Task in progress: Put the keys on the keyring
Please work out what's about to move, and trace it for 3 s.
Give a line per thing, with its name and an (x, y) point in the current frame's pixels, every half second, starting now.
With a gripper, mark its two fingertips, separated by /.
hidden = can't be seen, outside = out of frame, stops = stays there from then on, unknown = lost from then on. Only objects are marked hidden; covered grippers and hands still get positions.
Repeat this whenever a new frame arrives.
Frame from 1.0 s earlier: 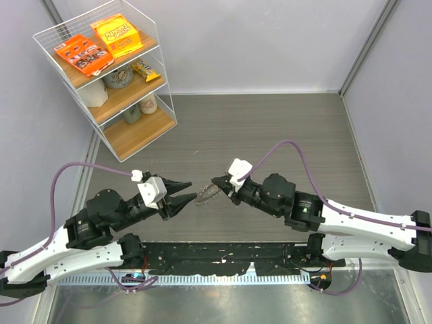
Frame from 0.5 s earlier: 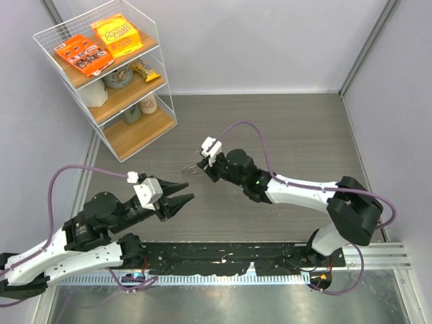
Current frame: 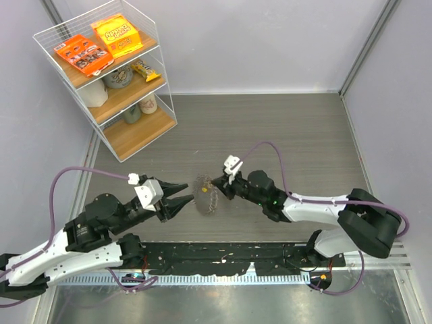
large metal keyring with keys: (205, 194) (216, 197) (220, 193) (221, 189) stops
robot's left gripper: (190, 186)/(196, 195) (197, 187)/(202, 196) (198, 187)/(202, 196) (198, 187)/(203, 197) (186, 172)/(203, 197) (174, 167)/(194, 189) (171, 166)/(192, 188)
robot's right gripper: (212, 181)/(213, 181) (236, 189)/(236, 189) (235, 179)/(241, 176) (235, 169)/(251, 163) (249, 153)/(273, 144) (270, 139)/(298, 139) (272, 138)/(300, 137)

